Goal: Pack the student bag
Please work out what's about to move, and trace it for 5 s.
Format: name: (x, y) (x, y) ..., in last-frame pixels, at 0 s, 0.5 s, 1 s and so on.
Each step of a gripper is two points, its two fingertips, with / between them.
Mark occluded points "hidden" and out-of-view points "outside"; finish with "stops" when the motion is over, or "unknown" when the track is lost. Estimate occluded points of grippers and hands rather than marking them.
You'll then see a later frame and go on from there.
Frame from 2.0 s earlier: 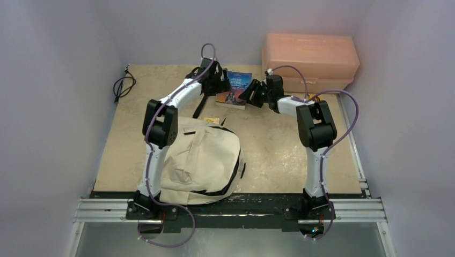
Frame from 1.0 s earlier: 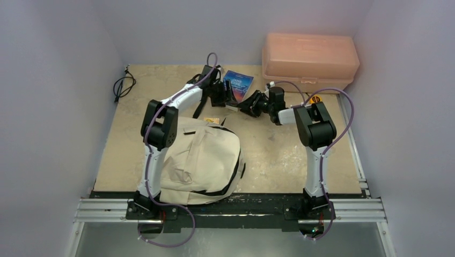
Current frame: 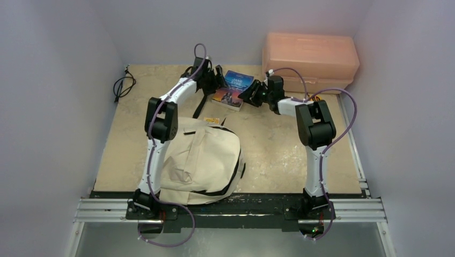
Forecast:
blue Jane Eyre book: (233, 90) (235, 94) (249, 112) (263, 130) (269, 135) (272, 137) (272, 138) (271, 136) stops
robot's left gripper: (217, 92)/(228, 87) (218, 97)/(226, 93) (230, 109)/(239, 107) (255, 121)/(267, 121) (258, 117)/(272, 128) (262, 134)/(273, 151) (262, 138)/(269, 149) (267, 142)/(267, 142) (266, 136)/(267, 136) stops
robot's right gripper: (239, 96)/(244, 100) (242, 102)/(244, 104) (250, 123)/(251, 124) (257, 144)/(267, 150) (294, 133)/(309, 146) (296, 130)/(309, 142) (293, 130)/(307, 142) (288, 130)/(302, 140) (281, 126)/(291, 138) (278, 126)/(284, 136) (275, 125)/(277, 130)

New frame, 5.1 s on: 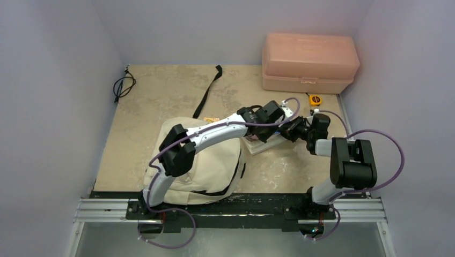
blue Jane Eyre book: (267, 134) (270, 129) (267, 112) (254, 123) (253, 126) (250, 128) (242, 140) (239, 144) (236, 148) (234, 151) (233, 154)
robot's left gripper: (265, 135)/(267, 137) (236, 102)/(250, 106) (221, 98)/(236, 98) (239, 105)/(246, 106) (247, 111)/(247, 110) (242, 111)/(242, 111) (234, 126)/(235, 126) (231, 131)/(233, 131) (229, 134)/(231, 135) (226, 138)/(228, 139) (225, 138)/(227, 140)
robot's right gripper: (274, 127)/(274, 127) (277, 119)/(277, 119) (275, 105)/(275, 106) (263, 115)/(263, 115) (261, 118)/(261, 118) (260, 118)/(261, 117) (258, 115)/(267, 115) (242, 116)/(247, 108) (240, 123)/(240, 115) (240, 131)/(240, 127) (240, 130)/(240, 129)

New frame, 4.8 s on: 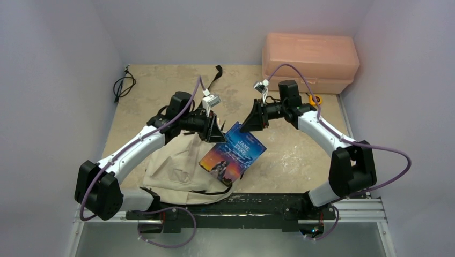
blue Jane Eyre book: (233, 153) (229, 152) (226, 145) (225, 139) (225, 135) (225, 137) (226, 139) (226, 139) (232, 136) (248, 127) (277, 114)
robot's left gripper: (226, 138)/(227, 140) (219, 130)/(225, 133) (189, 125)/(202, 123) (196, 130)/(205, 127) (206, 129)/(207, 128) (210, 129)/(210, 128) (210, 127)/(210, 127) (211, 128)/(212, 127) (207, 125)/(212, 124) (194, 143)/(207, 145) (228, 153)/(245, 161)
robot's right gripper: (240, 131)/(240, 129) (239, 127)/(239, 126) (239, 121)/(240, 121) (243, 112)/(242, 114) (243, 113)/(242, 115) (239, 128)/(239, 130) (242, 146)/(241, 145) (241, 149)/(238, 147) (240, 150)/(240, 150) (254, 134)/(257, 136) (279, 124)/(284, 126)

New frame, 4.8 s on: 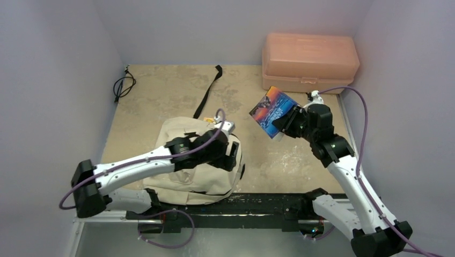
blue Jane Eyre book: (274, 113) (281, 117) (272, 123) (261, 126) (248, 122) (240, 124) (234, 128) (214, 140) (205, 142) (200, 141) (194, 141)
cream backpack: (195, 161) (195, 161) (195, 161) (195, 161) (195, 161) (188, 157) (176, 150) (172, 151) (173, 153) stops
colourful paperback with bold lettering: hidden hidden hidden hidden (205, 160) (197, 155) (181, 144) (179, 146) (179, 148) stops
robot's left gripper: (218, 156)/(235, 163) (230, 157)/(247, 166) (229, 160)/(230, 160) (200, 141)/(201, 141) (188, 134)/(189, 134) (176, 125)/(177, 125) (158, 109)/(159, 110) (167, 110)/(168, 110) (175, 124)/(176, 124) (182, 131)/(183, 131) (180, 133)/(180, 133)
robot's right gripper: (274, 122)/(278, 123) (280, 126)/(285, 127) (272, 131)/(277, 132) (268, 134)/(272, 134) (257, 132)/(260, 132) (250, 135)/(252, 135) (247, 135)/(248, 135) (225, 148)/(227, 149) (217, 148)/(219, 149) (206, 150)/(209, 152) (199, 146)/(201, 147)

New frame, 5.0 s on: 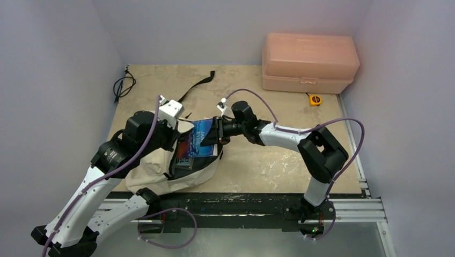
blue Jane Eyre book: (195, 140) (183, 153) (181, 156) (179, 157) (180, 158) (173, 162) (171, 165) (171, 167) hidden hidden hidden
cream backpack: (174, 155) (174, 155) (174, 155) (173, 155) (172, 154) (167, 156) (166, 158) (166, 158) (182, 157) (191, 155) (192, 155)
small yellow and orange packet: hidden (211, 127) (211, 127) (211, 127) (211, 127) (210, 129) (209, 132) hidden hidden (249, 130) (249, 130)
colourful paperback with bold lettering: (180, 151) hidden hidden hidden (181, 153) (176, 156) (173, 156) (173, 160) hidden hidden hidden
robot's left gripper: (180, 133)/(180, 133) (179, 133)/(179, 134) (179, 135)/(180, 135) (181, 139)/(182, 139) (160, 137)/(161, 137) (133, 137)/(134, 137) (147, 135)/(148, 135) (185, 143)/(185, 143) (228, 158)/(228, 158) (206, 171)/(207, 171) (209, 171)/(209, 172)
robot's right gripper: (200, 145)/(203, 146) (183, 154)/(194, 156) (195, 159)/(198, 159) (185, 156)/(191, 156) (207, 137)/(217, 132) (208, 124)/(222, 121) (199, 129)/(217, 121) (221, 127)/(235, 124) (254, 124)/(272, 125) (226, 118)/(240, 117) (213, 133)/(222, 130)

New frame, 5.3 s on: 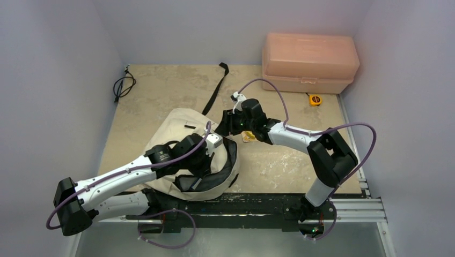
cream backpack: (192, 155) (191, 155) (189, 155) (188, 155) (188, 155) (186, 153) stops
robot's left gripper: (210, 171)/(211, 172) (204, 161)/(217, 169) (200, 128)/(215, 126) (195, 125)/(211, 126) (201, 128)/(202, 128) (181, 116)/(182, 116) (187, 117)/(200, 115) (215, 121)/(223, 119) (217, 131)/(228, 126) (224, 134)/(235, 130) (228, 130)/(229, 129)
robot's right gripper: (216, 131)/(223, 129) (221, 128)/(221, 128) (220, 127)/(221, 127) (221, 127)/(221, 127) (221, 128)/(221, 128) (230, 132)/(231, 132) (230, 136)/(231, 136) (230, 135)/(230, 135) (232, 136)/(232, 136) stops

